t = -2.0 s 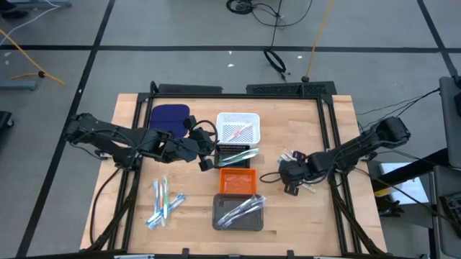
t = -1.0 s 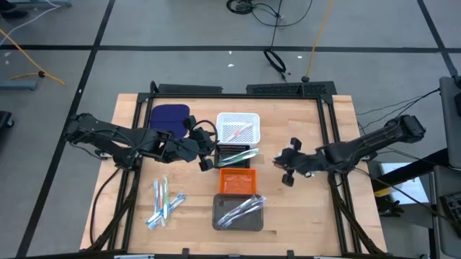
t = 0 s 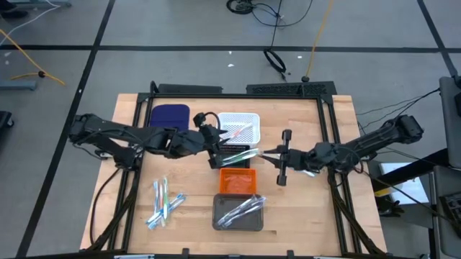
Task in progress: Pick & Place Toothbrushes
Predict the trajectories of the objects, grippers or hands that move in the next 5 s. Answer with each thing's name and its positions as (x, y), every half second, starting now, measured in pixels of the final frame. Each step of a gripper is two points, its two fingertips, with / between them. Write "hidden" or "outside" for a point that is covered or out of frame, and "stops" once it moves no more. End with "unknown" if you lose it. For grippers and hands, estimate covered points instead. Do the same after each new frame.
pink wrapped toothbrush: (262, 154) (261, 154) (260, 155) (259, 154) (257, 153) (250, 145) (239, 133) (235, 128) stops
robot's left gripper: (228, 131)/(231, 138) (243, 134)/(245, 140) (254, 148)/(254, 156) (261, 148)/(261, 161) (262, 155)/(262, 156) (250, 144)/(250, 144) (241, 120)/(241, 120) (237, 119)/(238, 120) (235, 123)/(236, 124) stops
robot's right gripper: (258, 154)/(258, 153) (256, 153)/(256, 152) (257, 154)/(257, 153) (256, 154)/(256, 153) (254, 153)/(255, 151) (253, 147)/(253, 144) (253, 140)/(254, 138) (254, 136)/(255, 134) (256, 141)/(257, 139) (258, 143)/(259, 141) (270, 154)/(270, 152)

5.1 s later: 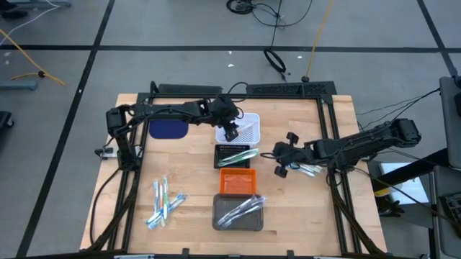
blue wrapped toothbrush: (295, 168) (295, 168) (295, 168) (296, 168) (286, 158) (276, 148) (267, 136) (263, 131) (263, 130) (259, 133) (249, 149)
robot's left gripper: (235, 120)/(238, 126) (236, 120)/(239, 127) (236, 122)/(239, 130) (237, 125)/(239, 132) (237, 125)/(239, 132) (245, 127)/(246, 135) (259, 130)/(258, 139) (263, 128)/(263, 137) (264, 132)/(264, 133) (262, 135)/(262, 135) (253, 147)/(253, 147)
robot's right gripper: (272, 155)/(273, 153) (282, 163)/(282, 161) (289, 168)/(290, 164) (293, 168)/(294, 166) (286, 163)/(286, 163) (270, 147)/(270, 147) (264, 134)/(264, 133) (262, 129)/(262, 129) (262, 129)/(262, 128) (260, 132)/(261, 129) (266, 137)/(268, 132)

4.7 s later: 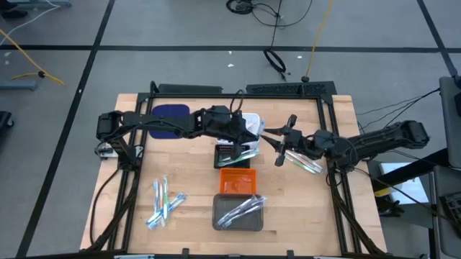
blue wrapped toothbrush: (257, 135) (243, 158) (237, 168) (236, 172) (237, 174) (240, 178) stops
blue wrapped toothbrush: (164, 209) (164, 209) (164, 209) (164, 209) (164, 209) (164, 209) (164, 209) (164, 209) (164, 209) (165, 206) (179, 189)
green wrapped toothbrush: (166, 197) (166, 197) (166, 197) (166, 197) (166, 197) (166, 197) (166, 197) (166, 197) (166, 197) (167, 194) (170, 181)
robot's left gripper: (257, 139)/(257, 139) (247, 159)/(247, 159) (236, 171)/(236, 171) (234, 174)/(234, 174) (234, 175)/(234, 177) (232, 173)/(233, 179) (202, 176)/(205, 182) (177, 183)/(181, 188) (176, 190)/(181, 195) (176, 194)/(178, 196) (188, 176)/(188, 176)

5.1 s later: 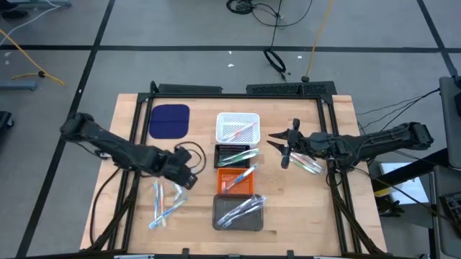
blue wrapped toothbrush: (184, 183) (200, 157) (210, 154) (215, 159) (222, 153) (225, 150) (225, 151) (227, 153) (226, 157) (229, 160) (228, 167)
robot's left gripper: (190, 170)/(190, 170) (204, 155)/(204, 155) (211, 146)/(211, 146) (218, 143)/(218, 143) (230, 145)/(230, 145) (231, 143)/(231, 143) (229, 144)/(229, 144) (235, 147)/(235, 147) (235, 146)/(235, 146) (227, 147)/(227, 153) (222, 150)/(222, 157)
robot's right gripper: (267, 141)/(269, 136) (252, 154)/(252, 148) (238, 156)/(238, 151) (230, 152)/(230, 146) (230, 153)/(230, 147) (230, 155)/(230, 149) (230, 152)/(230, 146) (230, 151)/(230, 146) (230, 151)/(230, 151) (230, 161)/(230, 161) (237, 170)/(237, 170)

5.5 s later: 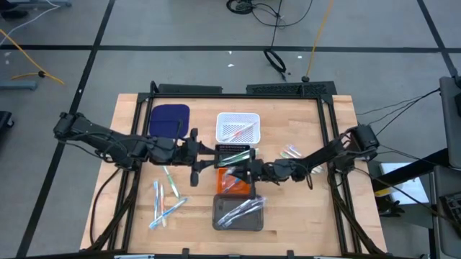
blue wrapped toothbrush: (228, 174) (226, 177) (226, 179) (230, 177) (234, 175) (238, 173) stops
robot's right gripper: (229, 173)/(229, 173) (227, 175)/(227, 175) (228, 178)/(228, 177) (227, 180)/(228, 171) (232, 177)/(233, 169) (242, 172)/(244, 165) (255, 164)/(257, 157) (273, 155)/(275, 149) (284, 160)/(287, 155) (290, 163)/(292, 159) (292, 164)/(294, 160)

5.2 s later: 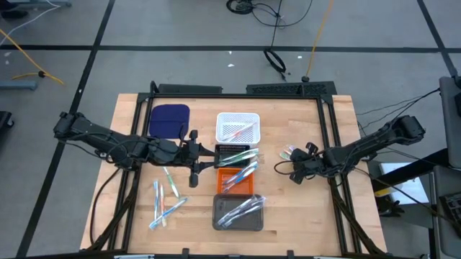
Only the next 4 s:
green wrapped toothbrush: (299, 164) (295, 164) (277, 152) (268, 152) (259, 152) (256, 151) (254, 151) stops
robot's left gripper: (220, 155)/(220, 162) (220, 155)/(220, 162) (221, 152)/(221, 159) (235, 146)/(236, 153) (248, 151)/(248, 161) (252, 144)/(253, 157) (252, 145)/(253, 153) (253, 151)/(253, 151) (248, 150)/(248, 150)
robot's right gripper: (292, 163)/(293, 162) (288, 162)/(288, 162) (272, 149)/(272, 149) (262, 148)/(262, 148) (257, 147)/(257, 147) (254, 147)/(254, 147) (253, 146)/(253, 146) (252, 147)/(252, 147) (253, 145)/(254, 143)

